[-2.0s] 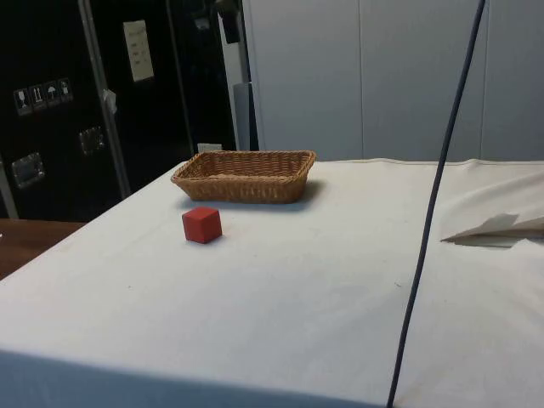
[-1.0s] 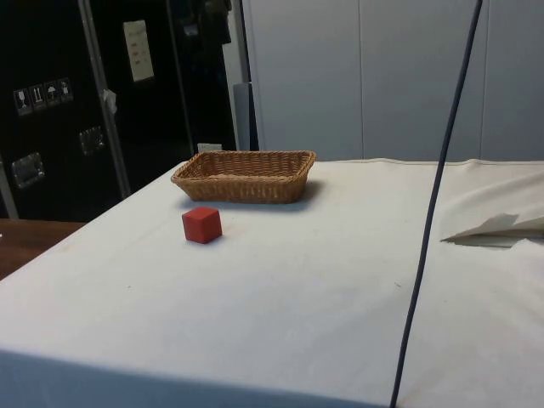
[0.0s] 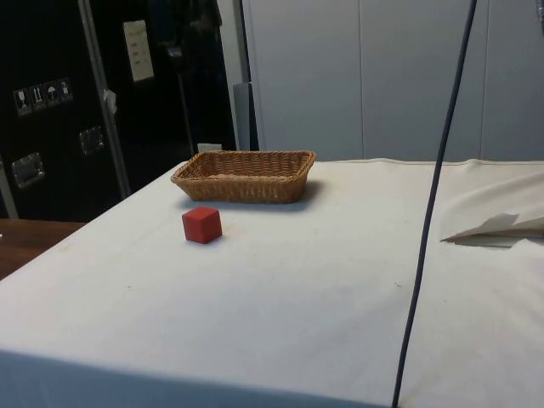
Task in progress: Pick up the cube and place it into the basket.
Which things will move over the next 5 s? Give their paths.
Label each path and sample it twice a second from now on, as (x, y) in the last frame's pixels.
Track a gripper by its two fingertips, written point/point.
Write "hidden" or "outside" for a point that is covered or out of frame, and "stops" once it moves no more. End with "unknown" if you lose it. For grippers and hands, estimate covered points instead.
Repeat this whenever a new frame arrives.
black robot gripper: (180, 74)/(212, 57) (173, 89)/(205, 71) (169, 103)/(202, 84) (166, 119)/(200, 99) (165, 139)/(200, 118) (165, 153)/(200, 131) (166, 162)/(201, 140) (165, 167)/(199, 145) (166, 174)/(198, 152) (168, 182)/(199, 159) (174, 188)/(205, 166)

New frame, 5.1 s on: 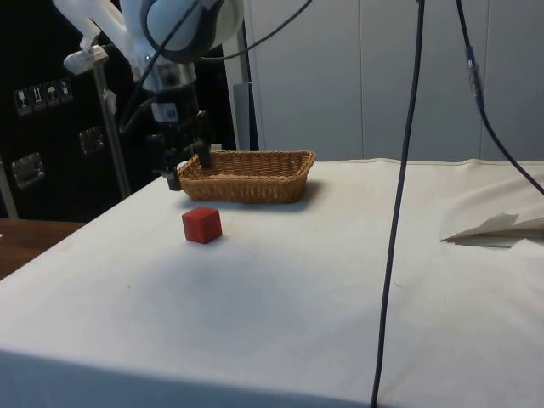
black robot gripper: (175, 190)/(206, 167) (174, 200)/(206, 178) (174, 212)/(207, 190) (177, 220)/(209, 199) (179, 229)/(211, 207) (181, 239)/(212, 216) (184, 242)/(214, 219) (184, 242)/(215, 219) (184, 242)/(215, 219) (185, 243)/(216, 220) (189, 244)/(213, 224)

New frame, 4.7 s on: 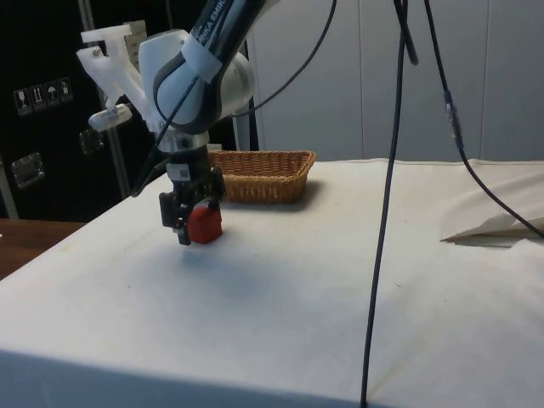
red cube: (202, 225) (200, 227) (196, 217) (192, 203) (189, 187) (189, 178) (191, 172) (198, 160) (205, 148) (213, 139) (222, 135)
black robot gripper: (185, 244)/(216, 221) (191, 245)/(211, 226) (190, 234)/(206, 217) (186, 219)/(202, 203) (183, 204)/(199, 188) (183, 195)/(199, 178) (186, 188)/(202, 173) (193, 175)/(209, 160) (200, 163)/(215, 148) (207, 154)/(223, 139) (216, 149)/(232, 135)

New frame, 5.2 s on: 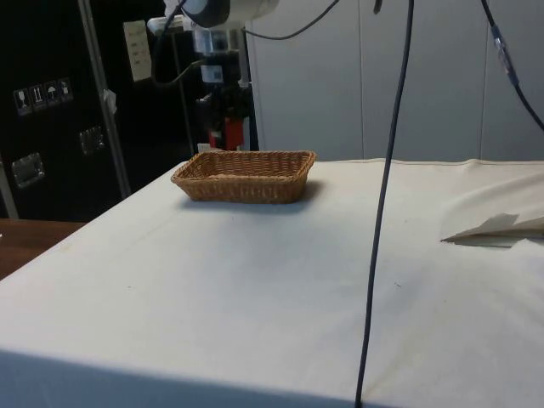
red cube: (226, 133) (238, 132) (246, 133) (244, 138) (243, 142) (243, 143) (243, 145) (242, 150) (242, 157) (242, 165) (242, 171)
black robot gripper: (220, 147)/(236, 133) (232, 145)/(249, 133) (240, 146)/(256, 134) (238, 150)/(255, 139) (236, 155)/(254, 143) (236, 155)/(254, 144) (236, 157)/(254, 146) (235, 163)/(253, 151) (235, 170)/(253, 158) (235, 177)/(253, 165) (236, 183)/(253, 171)

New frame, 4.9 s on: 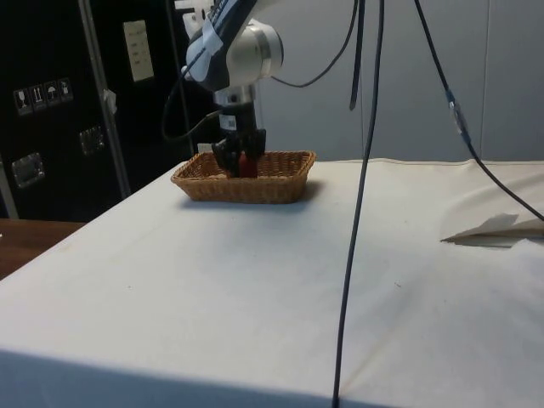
black robot gripper: (235, 183)/(253, 171) (236, 185)/(254, 173) (237, 186)/(254, 174) (237, 186)/(255, 174) (237, 186)/(255, 174) (238, 186)/(255, 174) (237, 186)/(258, 174) (230, 186)/(263, 173) (228, 167)/(258, 156) (224, 158)/(257, 146) (221, 149)/(255, 137)

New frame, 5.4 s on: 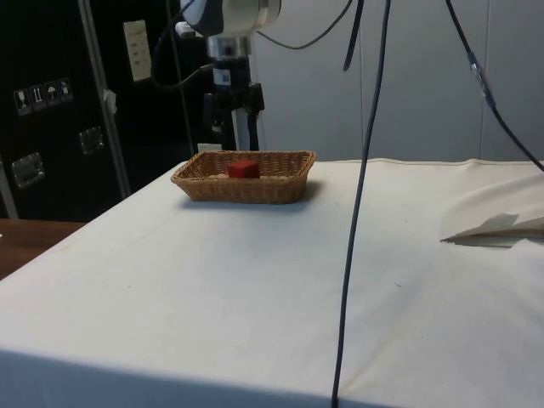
black robot gripper: (218, 142)/(253, 130) (212, 141)/(246, 129) (206, 141)/(240, 128) (204, 144)/(236, 131) (201, 147)/(232, 133) (198, 150)/(227, 135) (193, 152)/(220, 137) (189, 155)/(214, 139) (186, 158)/(211, 142) stops

